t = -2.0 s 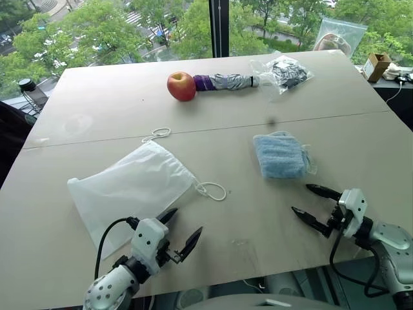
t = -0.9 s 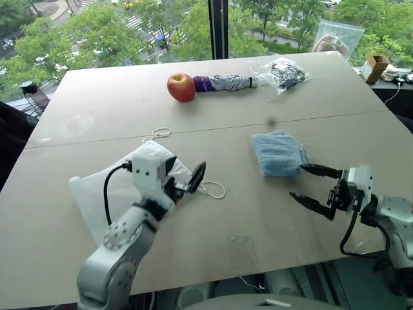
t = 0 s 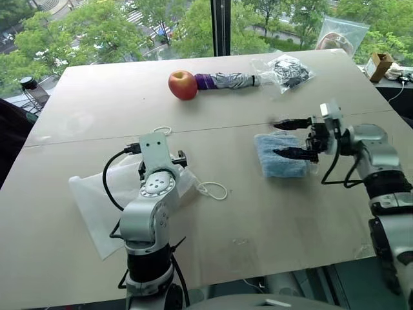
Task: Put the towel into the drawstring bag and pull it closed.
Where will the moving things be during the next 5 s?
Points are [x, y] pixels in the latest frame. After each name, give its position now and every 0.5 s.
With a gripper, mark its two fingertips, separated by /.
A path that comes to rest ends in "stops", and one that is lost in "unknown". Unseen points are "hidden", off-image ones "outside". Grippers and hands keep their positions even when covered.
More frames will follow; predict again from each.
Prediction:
white drawstring bag: [130, 192] [129, 194] [126, 195] [132, 175] [157, 136] [172, 128] [175, 140] [176, 149] stops
left gripper: [148, 160]/[174, 159] [152, 167]/[175, 166] [163, 169]/[174, 169] [160, 159]/[165, 159] [165, 139]/[170, 140] [178, 137]/[185, 142] [179, 150]/[192, 165] [180, 161]/[197, 184] [169, 162]/[188, 179] [166, 161]/[186, 177] [166, 160]/[184, 175]
right gripper: [273, 125]/[272, 150] [265, 128]/[265, 153] [265, 132]/[265, 158] [265, 133]/[265, 159] [267, 135]/[265, 162] [270, 143]/[266, 170] [272, 158]/[267, 186] [275, 176]/[267, 205] [280, 177]/[270, 204] stops

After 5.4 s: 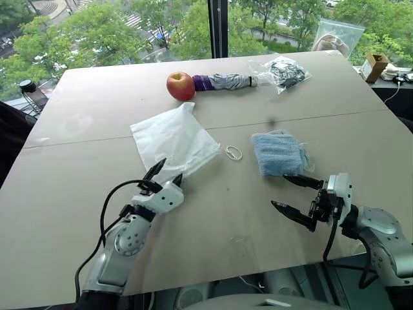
white drawstring bag: [175, 145] [172, 136] [173, 132] [177, 128] [181, 123] [186, 124] [188, 124] [188, 110] [197, 105] [181, 109] [180, 120]
folded blue towel: [281, 155] [281, 155] [282, 155] [283, 156] [285, 156] [247, 143] [230, 131] [217, 145] [227, 129] [210, 118] [206, 120]
left gripper: [166, 158]/[182, 173] [166, 153]/[171, 158] [166, 138]/[169, 141] [167, 125]/[171, 127] [167, 112]/[172, 114] [178, 114]/[182, 116] [183, 116]/[187, 118] [198, 119]/[203, 121] [205, 127]/[209, 129] [209, 128]/[212, 130] [212, 129]/[216, 132]
right gripper: [283, 176]/[271, 201] [283, 172]/[270, 197] [284, 156]/[272, 176] [283, 154]/[275, 166] [281, 152]/[278, 157] [248, 141]/[245, 144] [234, 130]/[231, 133] [219, 145]/[216, 148] [236, 121]/[234, 124] [215, 115]/[212, 118] [212, 120]/[209, 123]

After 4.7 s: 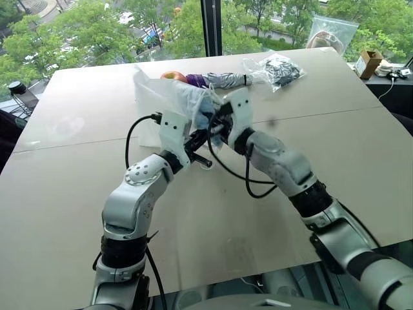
white drawstring bag: [174, 111] [185, 127] [178, 139] [183, 127] [197, 115] [205, 132] [206, 132] [205, 132] [208, 132] [214, 135] [214, 135]
folded blue towel: [203, 114] [209, 124] [206, 143] [206, 137] [211, 129] [213, 138] [212, 138] [211, 138] [213, 139] [217, 140] [217, 140]
left gripper: [210, 128]/[214, 130] [214, 130]/[217, 133] [214, 126]/[220, 128] [218, 128]/[223, 130] [218, 127]/[224, 129] [210, 120]/[217, 123] [209, 123]/[215, 125] [207, 124]/[213, 126] [205, 121]/[213, 124] [196, 125]/[207, 133] [213, 175]/[221, 184]
right gripper: [206, 112]/[204, 116] [216, 125]/[213, 129] [217, 139]/[214, 143] [219, 138]/[215, 145] [228, 131]/[217, 144] [248, 130]/[231, 146] [270, 122]/[255, 135] [267, 119]/[259, 125] [272, 110]/[270, 113] [279, 104]/[276, 107] [273, 105]/[271, 108]

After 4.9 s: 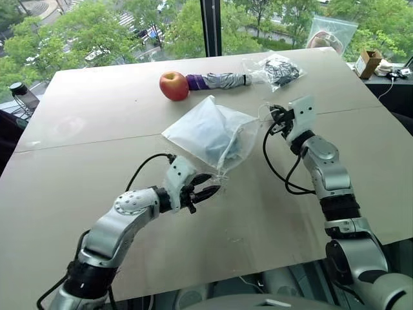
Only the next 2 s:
white drawstring bag: [214, 135] [214, 135] [221, 123] [219, 115] [216, 112]
folded blue towel: [217, 140] [217, 140] [220, 129] [219, 121] [216, 119]
left gripper: [212, 176]/[221, 187] [217, 172]/[221, 175] [181, 156]/[185, 159] [137, 148]/[141, 149] [121, 145]/[125, 147]
right gripper: [273, 105]/[270, 108] [274, 105]/[272, 107] [298, 105]/[295, 107] [321, 114]/[317, 116] [325, 119]/[321, 120]

